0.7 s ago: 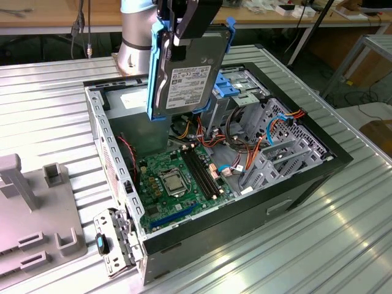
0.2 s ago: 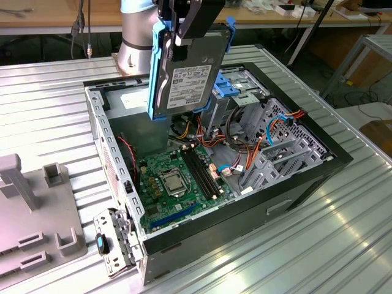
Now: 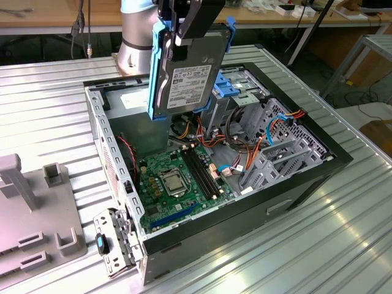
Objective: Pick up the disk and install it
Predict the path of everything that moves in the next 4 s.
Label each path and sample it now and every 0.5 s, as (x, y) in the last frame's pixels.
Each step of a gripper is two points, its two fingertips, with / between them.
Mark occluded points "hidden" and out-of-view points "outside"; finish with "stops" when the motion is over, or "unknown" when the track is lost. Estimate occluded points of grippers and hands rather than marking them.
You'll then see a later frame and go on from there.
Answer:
hard disk in blue caddy: (189, 70) (199, 69) (206, 68) (208, 68) (212, 72) (222, 77) (229, 77) (236, 77) (244, 78)
gripper: (172, 47)/(181, 59) (176, 47)/(185, 58) (193, 45)/(202, 56) (194, 45)/(203, 56) (199, 49)/(209, 61) (208, 53)/(218, 65) (215, 54)/(226, 65) (222, 54)/(233, 65) (232, 56)/(243, 67)

